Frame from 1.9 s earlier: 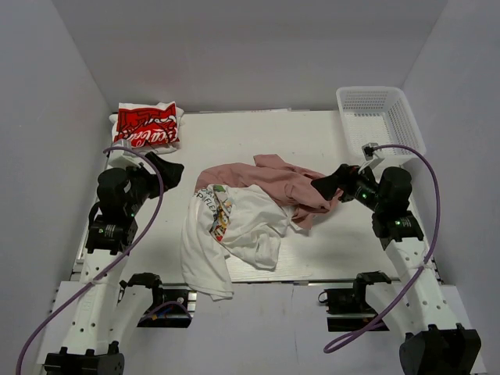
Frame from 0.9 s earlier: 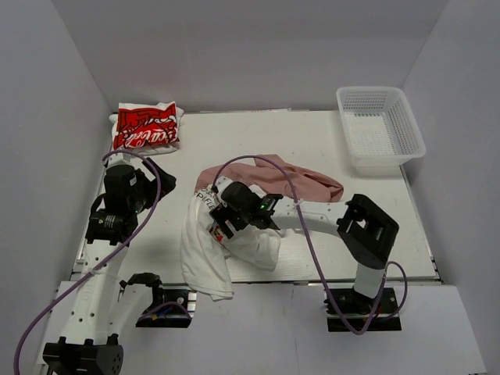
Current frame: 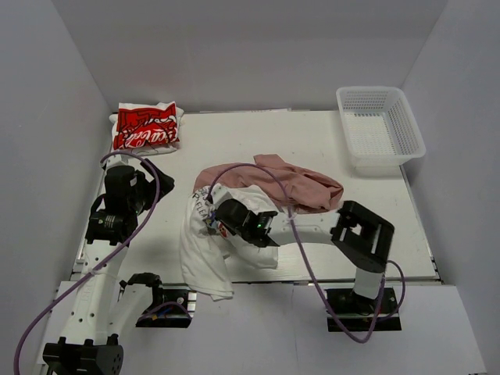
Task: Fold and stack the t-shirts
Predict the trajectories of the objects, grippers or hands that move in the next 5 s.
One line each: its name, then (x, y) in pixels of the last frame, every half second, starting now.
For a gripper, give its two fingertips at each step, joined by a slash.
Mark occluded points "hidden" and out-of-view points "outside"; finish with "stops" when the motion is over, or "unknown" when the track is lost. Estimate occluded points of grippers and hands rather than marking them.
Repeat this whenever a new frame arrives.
white t-shirt with colorful print: (227, 231) (237, 202) (331, 91) (374, 95) (364, 121) (363, 129) stops
pink t-shirt: (270, 188) (268, 191) (269, 188) (270, 188) (270, 188) (270, 188) (265, 188) (265, 171) (301, 101) (406, 82) (388, 120)
robot's left gripper: (149, 196)/(171, 179) (150, 199)/(171, 181) (151, 201)/(173, 183) (155, 202)/(177, 185) (158, 206)/(180, 189) (161, 210)/(183, 193) (164, 210)/(185, 194) (165, 211)/(186, 195) (164, 212)/(185, 196) (162, 217)/(184, 201) (163, 221)/(185, 206)
robot's right gripper: (229, 215)/(230, 214) (261, 144)/(263, 143) (378, 38)/(381, 39) (430, 42)/(432, 43) (367, 115)/(390, 120) (320, 117)/(345, 112) (280, 193)/(294, 186) (280, 139)/(280, 139) (327, 40)/(327, 40) (420, 21)/(420, 21) (371, 120)/(371, 120)

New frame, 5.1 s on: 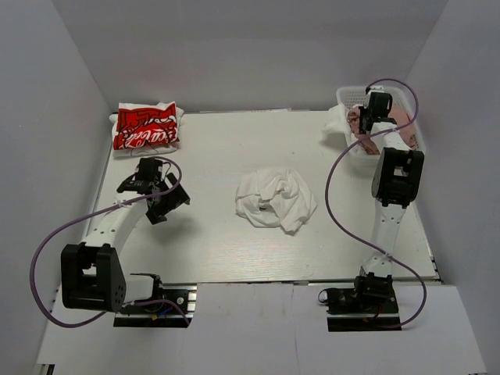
white t-shirt with black print: (275, 199) (275, 199) (275, 199) (274, 199) (267, 191) (257, 179) (256, 197) (265, 202) (266, 202) (267, 202) (267, 196)
robot's left gripper: (166, 218)/(188, 203) (209, 200)/(231, 192) (233, 208)/(244, 206) (242, 208)/(242, 208) (233, 192)/(233, 192) (175, 152)/(175, 152) (198, 166)/(198, 166) (183, 183)/(209, 176) (169, 245)/(194, 234) (193, 224)/(193, 224) (195, 186)/(195, 186)
robot's right gripper: (367, 125)/(367, 125) (354, 87)/(382, 88) (304, 178)/(327, 177) (284, 232)/(304, 227) (300, 198)/(300, 198) (371, 147)/(371, 147) (355, 171)/(355, 171) (325, 179)/(350, 187) (309, 217)/(333, 220) (306, 226)/(318, 226) (316, 199)/(316, 199)

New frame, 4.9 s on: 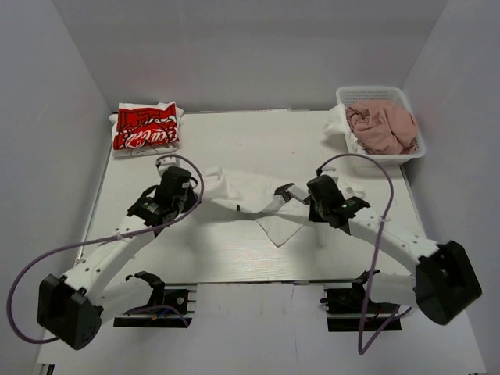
white t-shirt with black print: (269, 198) (262, 188) (274, 191) (270, 226) (267, 238) (267, 238) (267, 238) (274, 238) (271, 209) (272, 209) (273, 224)
robot's left gripper: (195, 197)/(195, 197) (174, 134)/(174, 134) (93, 130)/(93, 130) (184, 178)/(187, 176) (188, 224)/(213, 214) (203, 271)/(223, 264) (215, 281)/(219, 280) (228, 229)/(228, 229) (182, 153)/(182, 153) (88, 172)/(88, 172) (100, 140)/(100, 140)
robot's right gripper: (314, 212)/(314, 212) (363, 131)/(363, 131) (470, 122)/(470, 122) (340, 175)/(340, 175) (329, 198)/(329, 198) (331, 200)/(331, 200) (333, 200)/(333, 200) (339, 187)/(339, 187) (393, 137)/(393, 137) outside (498, 79)/(498, 79)

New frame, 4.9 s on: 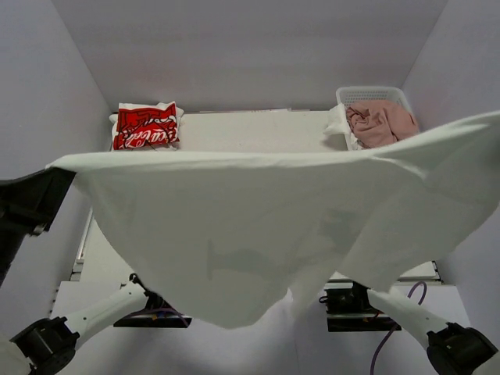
white t-shirt with black print: (273, 223) (270, 230) (254, 219) (254, 219) (254, 219) (253, 218) (253, 217) (253, 217) (253, 217) (252, 211) (251, 208)
robot's left gripper: (77, 156)/(77, 156) (189, 146)/(189, 146) (180, 160)/(200, 149) (179, 166)/(202, 154) (187, 210)/(210, 200) (186, 212)/(209, 202) (183, 211)/(206, 201) (176, 189)/(199, 178) (173, 204)/(196, 194) (167, 192)/(189, 182) (155, 186)/(177, 174)
robot's right gripper: outside (335, 102)/(335, 102) (299, 133)/(322, 133) (298, 148)/(322, 148) (274, 162)/(294, 162) (259, 127)/(278, 128) (279, 130)/(302, 129) (301, 188)/(325, 190) (300, 182)/(322, 184) (306, 162)/(329, 165) (328, 184)/(350, 189)

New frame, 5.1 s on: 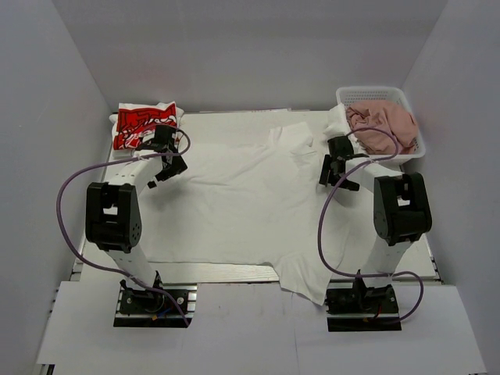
white t-shirt with black print: (251, 208) (251, 208) (251, 208) (251, 208) (253, 206) (253, 205) (254, 204) (257, 196) stops
robot's left gripper: (155, 185)/(177, 173) (155, 185)/(177, 173) (156, 186)/(179, 175) (161, 198)/(183, 187) (162, 197)/(183, 186) (164, 195)/(186, 184) (172, 165)/(193, 155) (175, 157)/(195, 147) (166, 178)/(189, 167) (149, 253)/(167, 231) (154, 256)/(169, 234)
robot's right gripper: (329, 183)/(350, 188) (320, 176)/(340, 181) (321, 174)/(321, 174) (330, 176)/(330, 176) (350, 165)/(350, 165) (331, 169)/(355, 171) (302, 161)/(324, 163) (294, 142)/(314, 145) (292, 157)/(316, 156) (300, 197)/(324, 196) (307, 217)/(331, 216)

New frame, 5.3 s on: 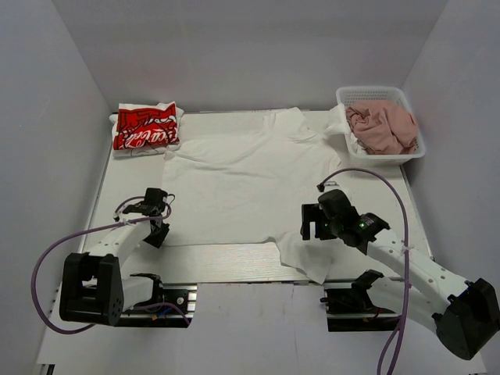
white t-shirt with black print: (258, 192) (258, 192) (257, 190) (256, 183) (254, 171) (255, 167) (255, 167) (254, 165) (252, 160) (254, 165) (255, 170)
robot's left gripper: (158, 245)/(161, 240) (160, 240)/(160, 240) (161, 240)/(161, 240) (162, 218)/(162, 218) (162, 191)/(162, 191) (152, 184)/(166, 164) (161, 198)/(177, 180) (162, 203)/(179, 185) (160, 203)/(177, 186) (160, 204)/(177, 187) (162, 225)/(180, 206)
robot's right gripper: (302, 231)/(326, 228) (293, 261)/(316, 256) (310, 263)/(310, 263) (308, 216)/(308, 216) (306, 169)/(306, 169) (294, 166)/(317, 166) (282, 177)/(303, 178) (270, 156)/(290, 157) (272, 138)/(293, 136) (288, 171)/(309, 170) (304, 206)/(326, 211)

